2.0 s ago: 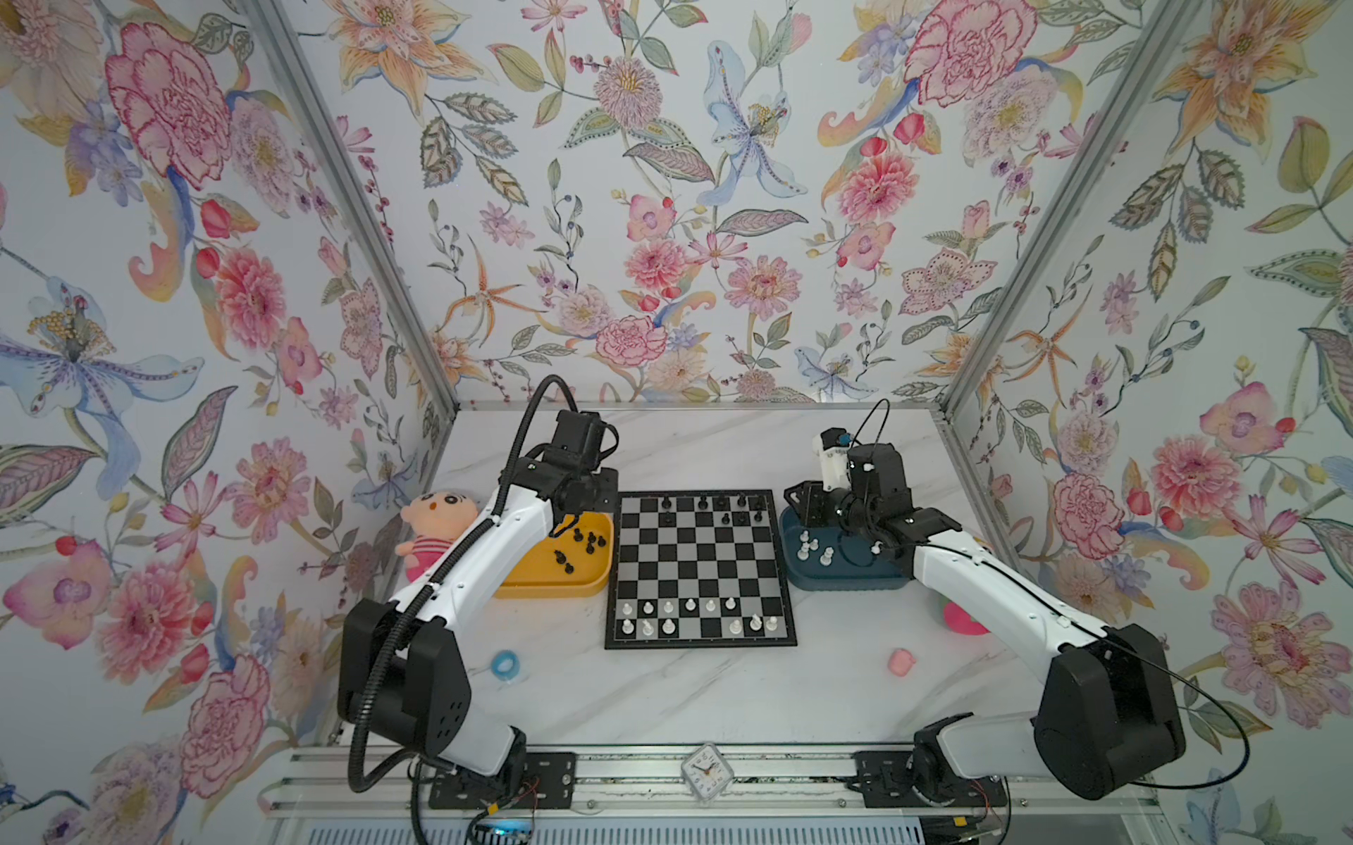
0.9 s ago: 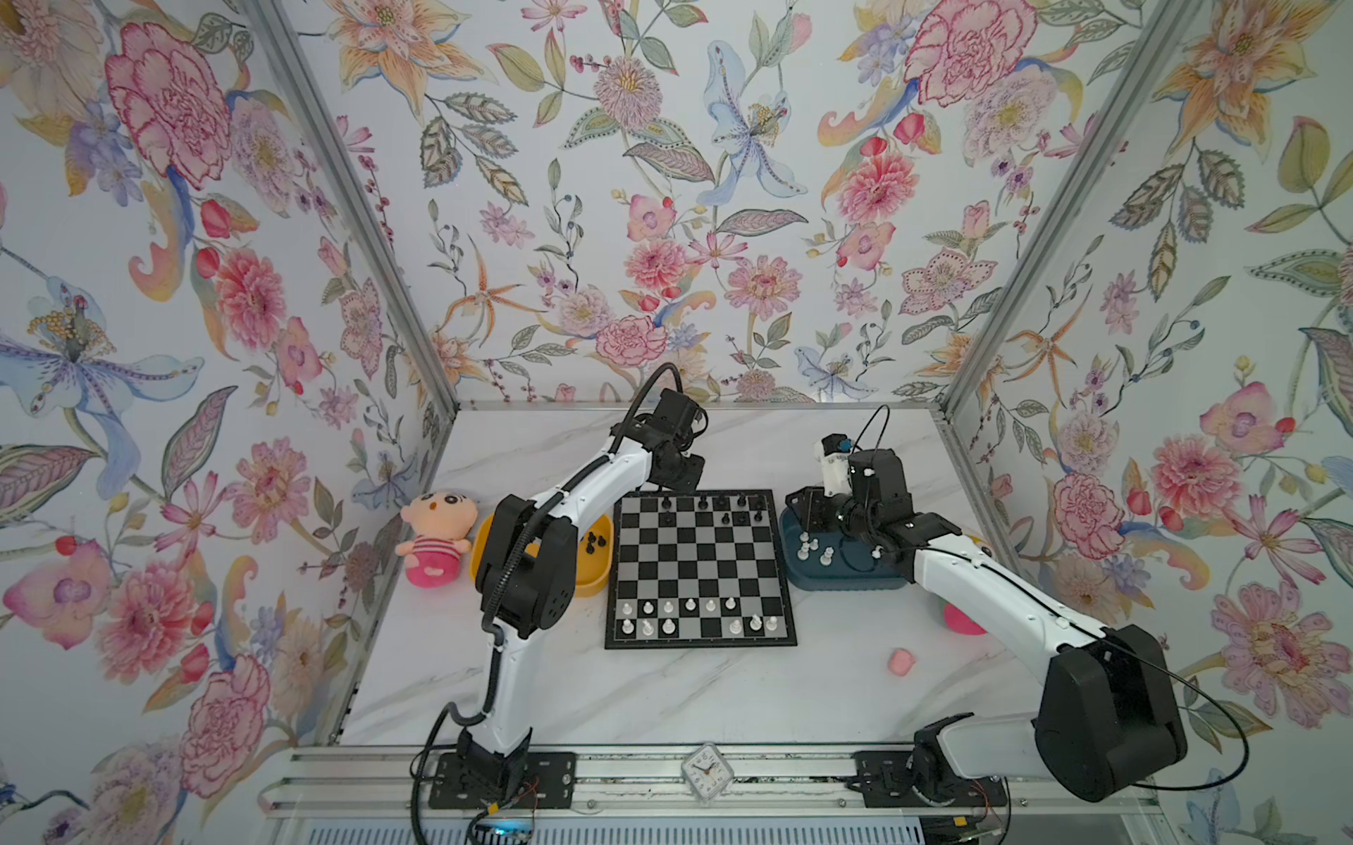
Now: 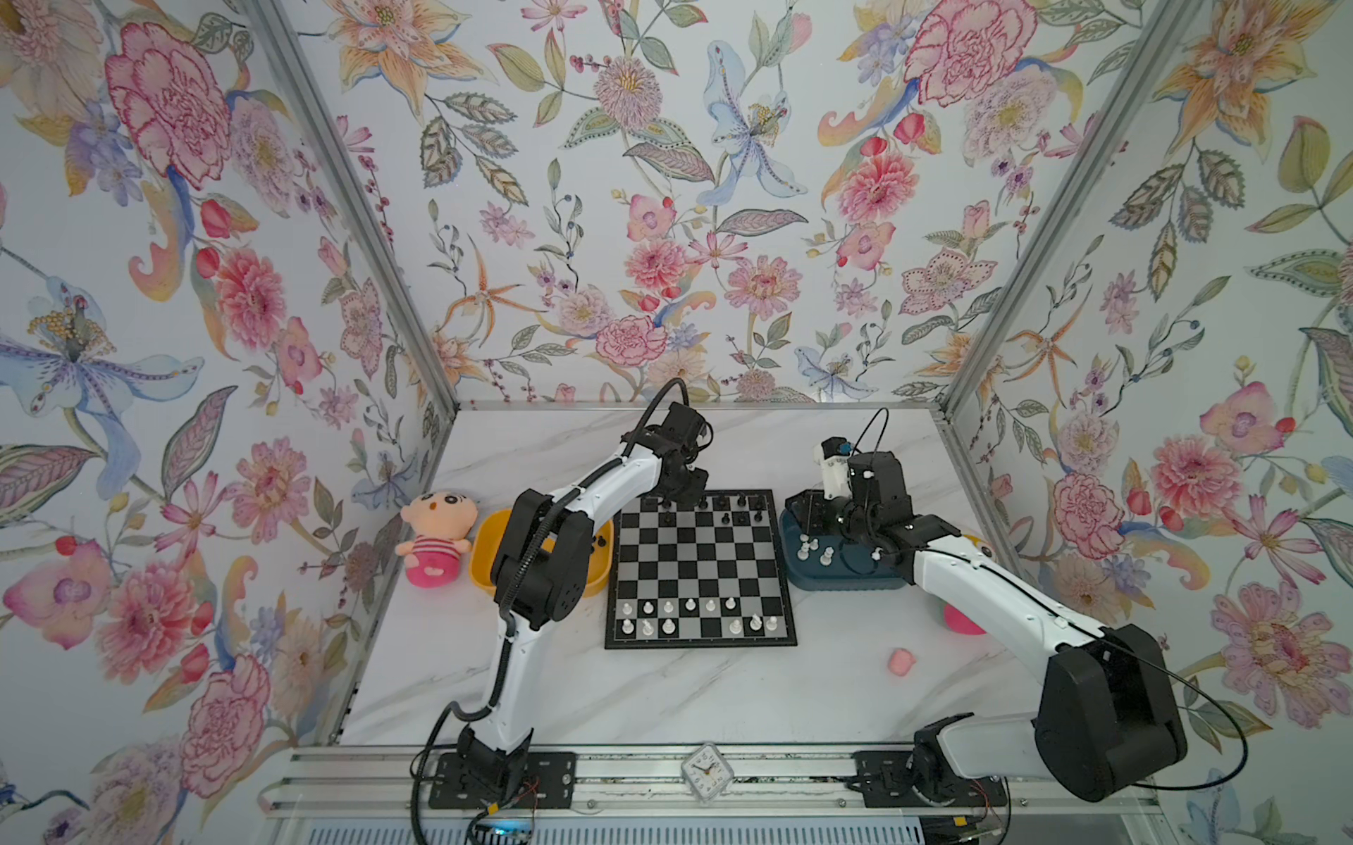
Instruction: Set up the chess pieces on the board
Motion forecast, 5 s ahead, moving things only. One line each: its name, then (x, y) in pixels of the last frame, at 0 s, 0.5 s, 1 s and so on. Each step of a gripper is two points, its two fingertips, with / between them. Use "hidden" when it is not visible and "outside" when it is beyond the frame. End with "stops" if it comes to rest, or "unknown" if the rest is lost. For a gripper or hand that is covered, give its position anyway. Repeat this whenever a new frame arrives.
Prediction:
robot's left gripper: (686, 493)/(692, 494) (688, 495)/(693, 497) (686, 494)/(696, 497) (683, 493)/(698, 499) (681, 476)/(698, 482) (631, 436)/(651, 441) (539, 529)/(558, 529) (539, 539)/(563, 536) (548, 547)/(571, 545) stops

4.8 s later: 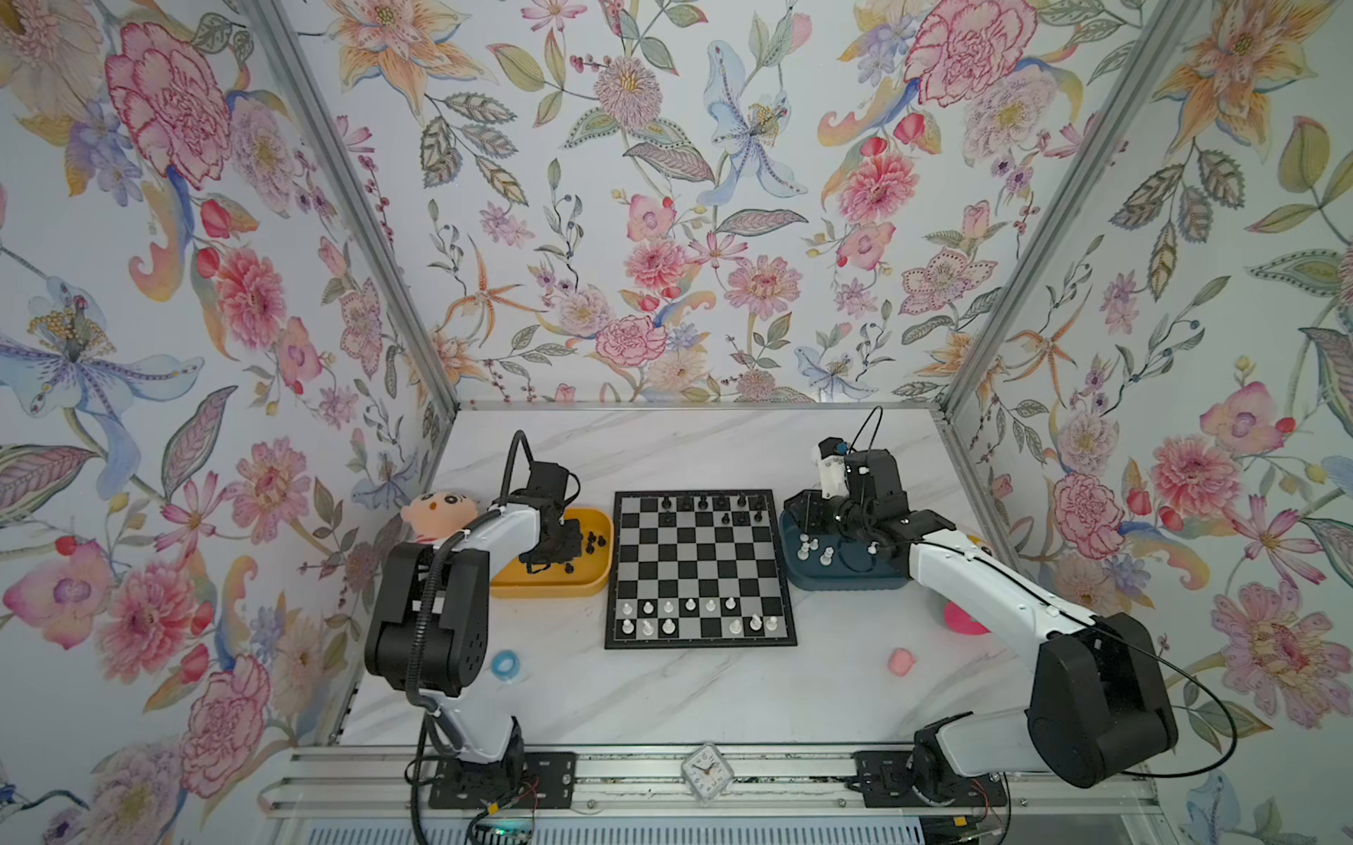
black chess piece: (560, 556) (560, 555) (560, 554) (560, 553) hidden hidden hidden (649, 505) stops
robot's left gripper: (554, 553)/(567, 551) (557, 553)/(564, 552) (559, 553)/(563, 553) (560, 526)/(564, 525) (600, 467)/(604, 467) (647, 479)/(651, 480) (655, 488)/(659, 489) (655, 495)/(658, 495) (652, 494)/(656, 495) (649, 494)/(659, 496) (650, 479)/(663, 482)

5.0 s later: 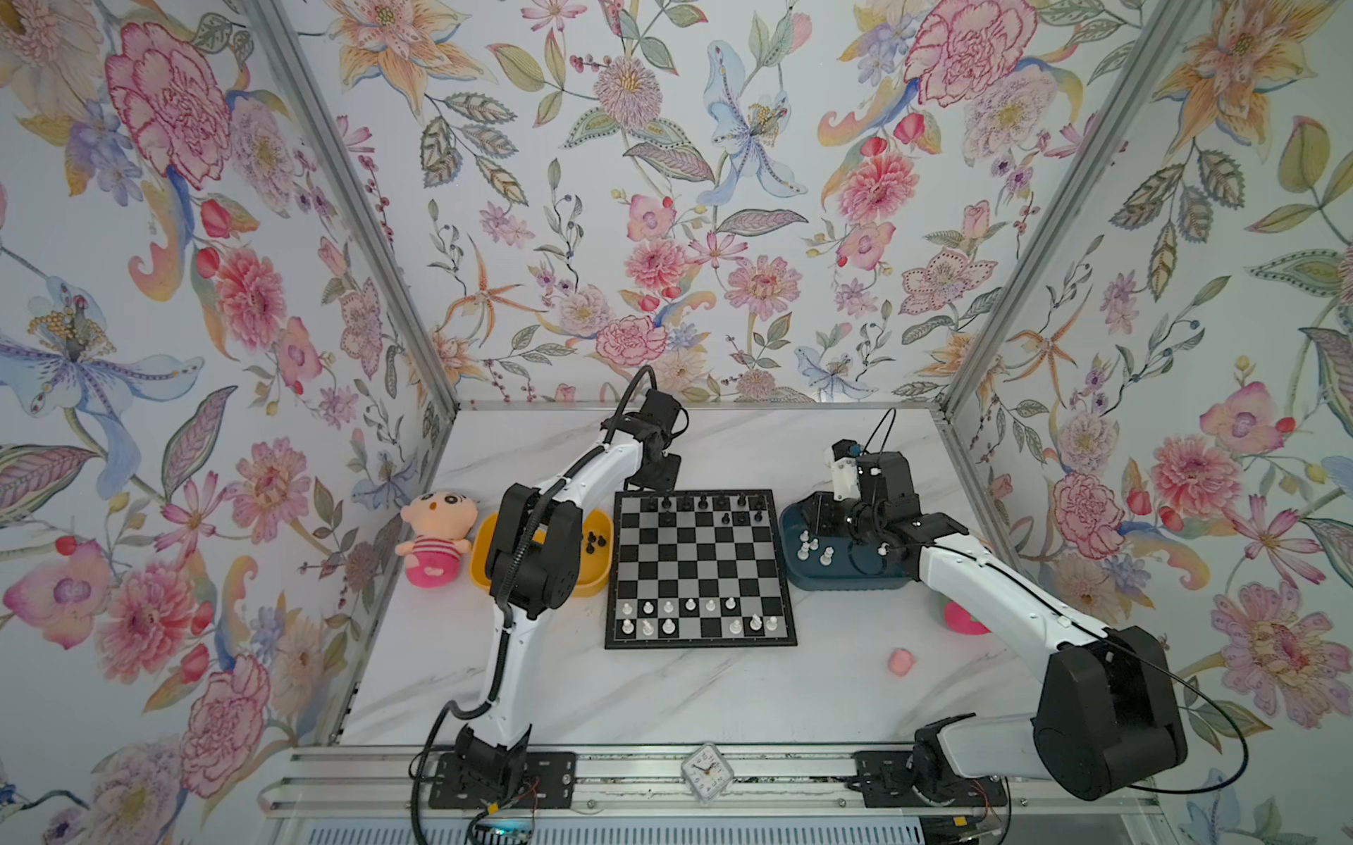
robot's left gripper: (650, 479)/(663, 482) (635, 424)/(650, 427) (560, 410)/(591, 411) stops
robot's right gripper: (797, 507)/(808, 507) (823, 485)/(837, 486) (825, 513)/(843, 514) (820, 537)/(839, 536) (821, 544)/(840, 542) (822, 548)/(839, 547) (823, 553)/(837, 552) (822, 554)/(834, 554) (822, 556)/(832, 556) (823, 556)/(829, 556) (828, 537)/(834, 537)

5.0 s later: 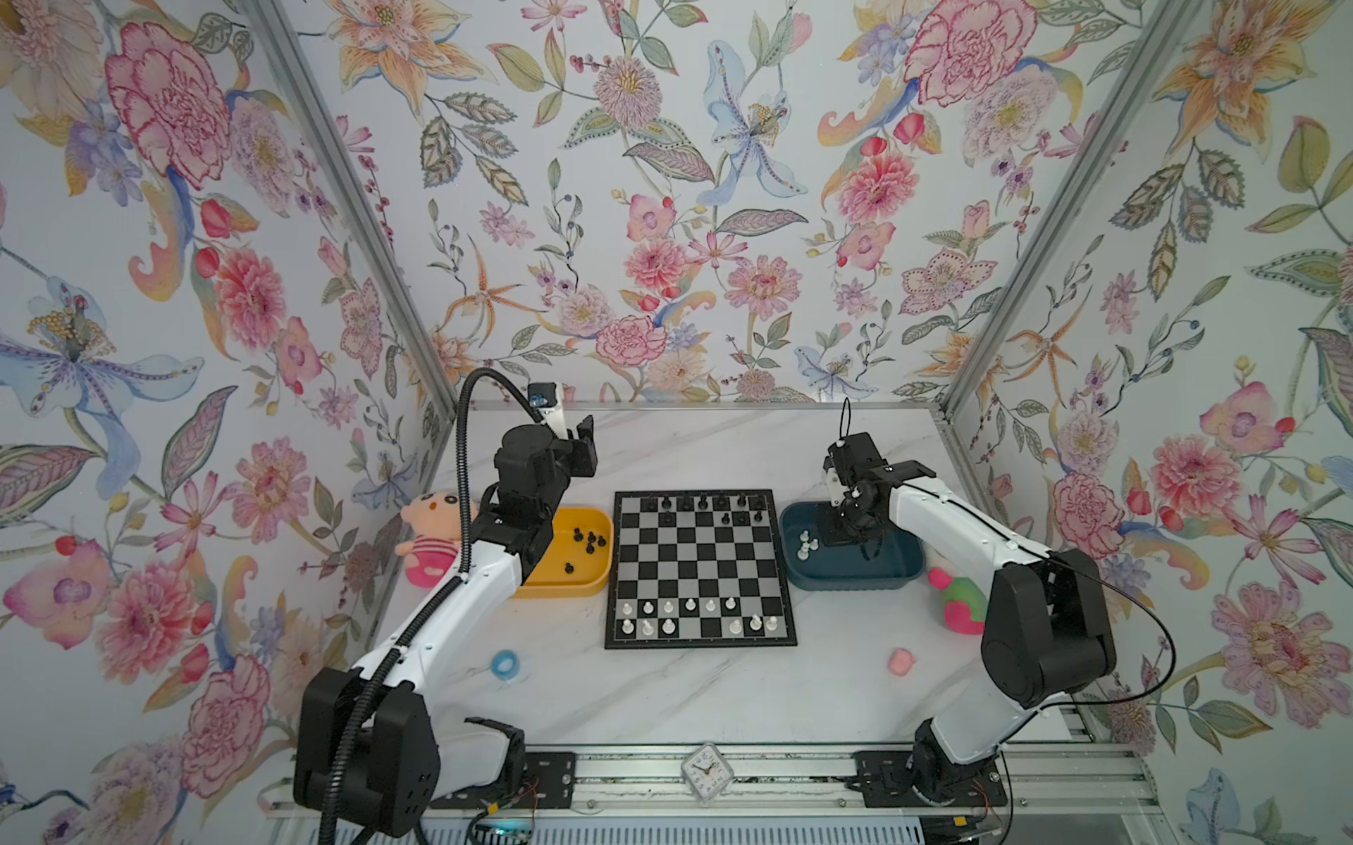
robot's left gripper: (560, 419)/(592, 419) (554, 430)/(586, 431) (543, 445)/(576, 446) (540, 454)/(574, 455) (539, 456)/(573, 458) (540, 458)/(574, 460) stops
robot's right gripper: (828, 537)/(834, 537) (787, 543)/(792, 541) (721, 595)/(726, 591) (695, 617)/(700, 613) (689, 622)/(694, 618) (687, 624)/(692, 620) (687, 626)/(691, 622) (686, 627)/(692, 621) (684, 624)/(694, 616) (696, 588)/(711, 578) (772, 532)/(791, 527)

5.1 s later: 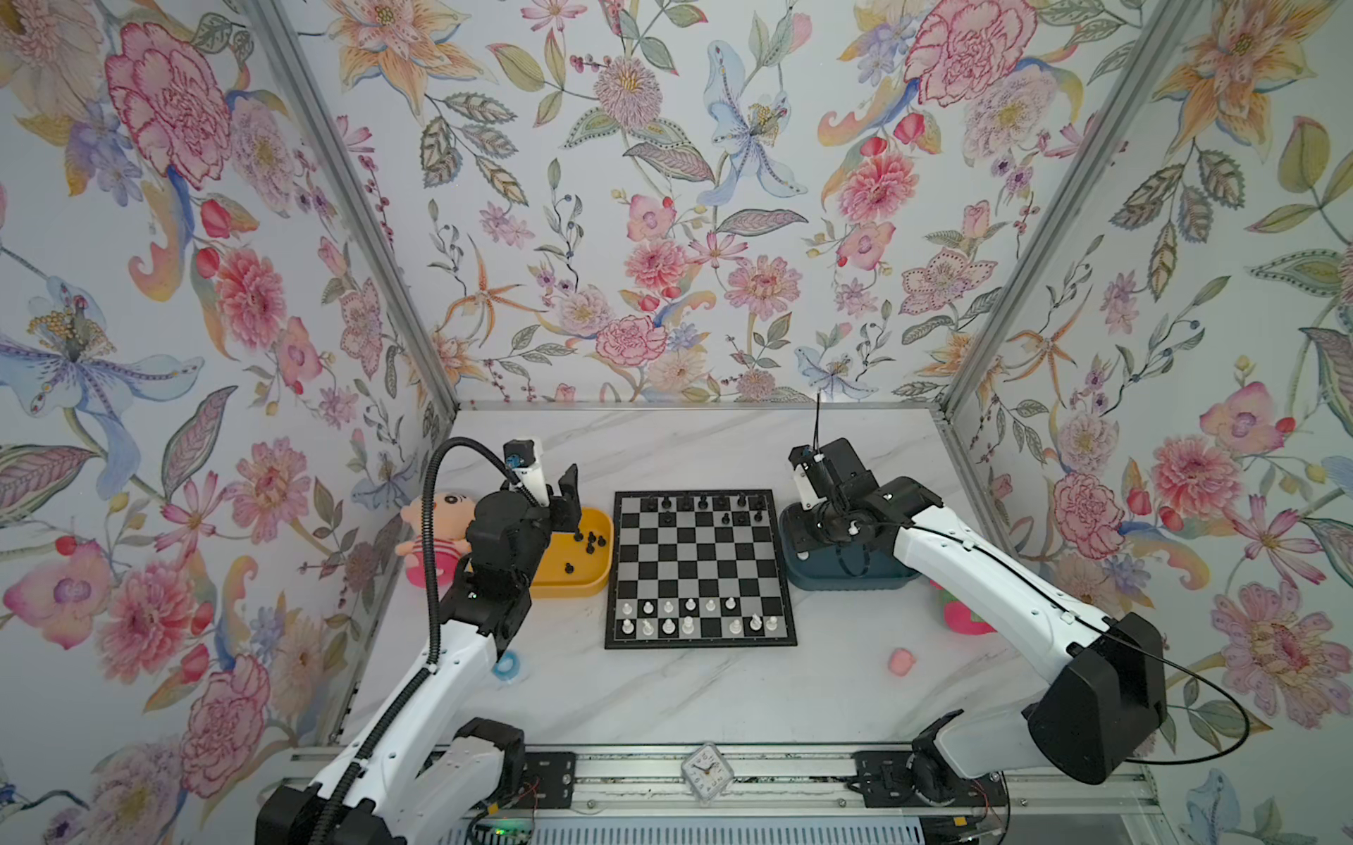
robot's left gripper: (541, 467)/(575, 468) (535, 457)/(570, 455) (537, 436)/(571, 433) (537, 436)/(571, 433) (538, 437)/(572, 434) (539, 437)/(573, 434) (539, 437)/(573, 434) (531, 442)/(566, 439) (526, 448)/(561, 444) stops
robot's right gripper: (785, 530)/(804, 526) (820, 528)/(836, 527) (806, 525)/(819, 524) (803, 528)/(813, 527) (802, 535)/(811, 534) (802, 531)/(805, 531) (802, 528)/(804, 528) (799, 516)/(802, 516) (758, 544)/(761, 543) (754, 584)/(756, 583) (751, 598)/(754, 597)

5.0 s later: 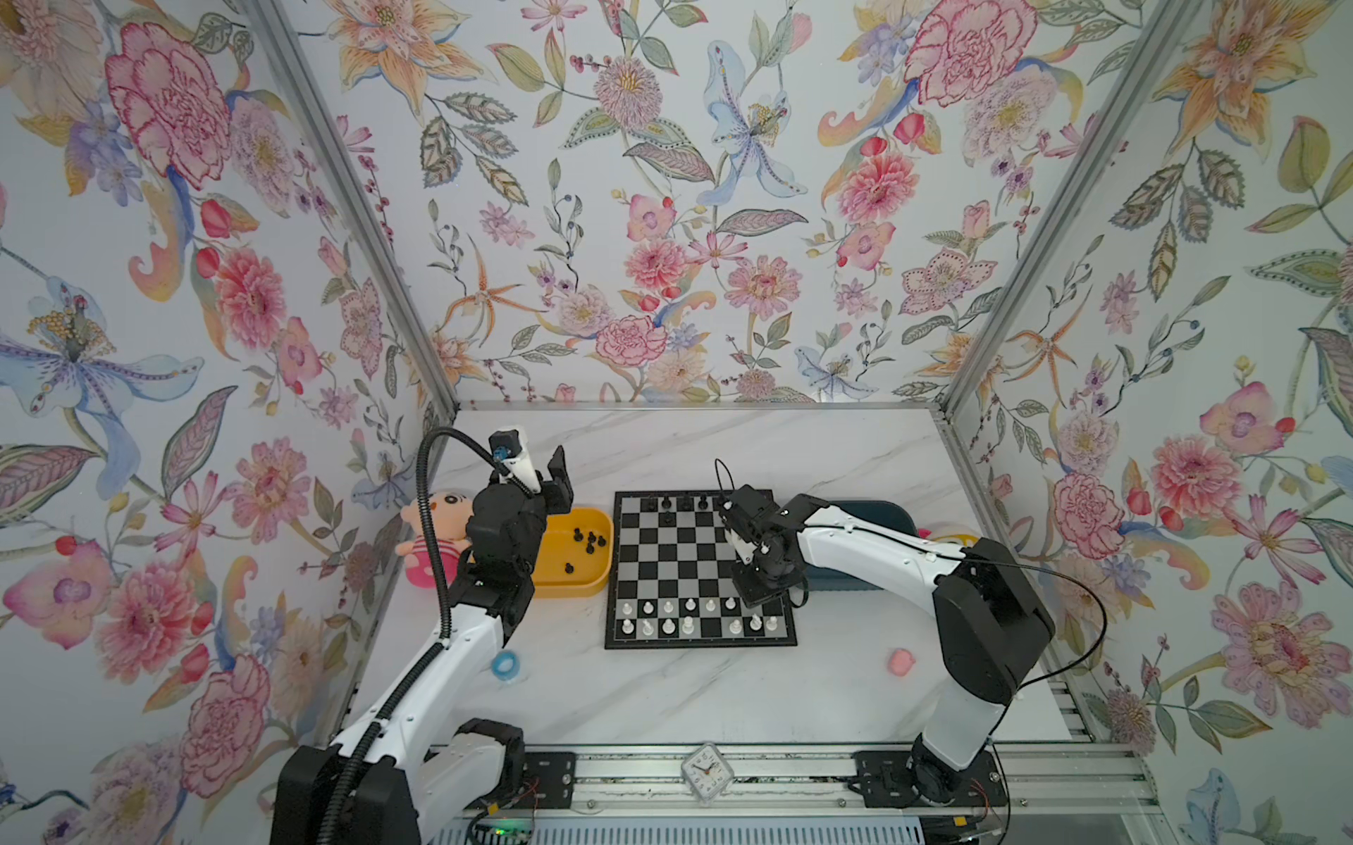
robot's right gripper: (751, 598)/(754, 597) (749, 601)/(752, 600) (744, 603)/(753, 600) (749, 578)/(762, 574) (808, 526)/(823, 525) (813, 531)/(826, 530) (811, 536)/(821, 536) stops

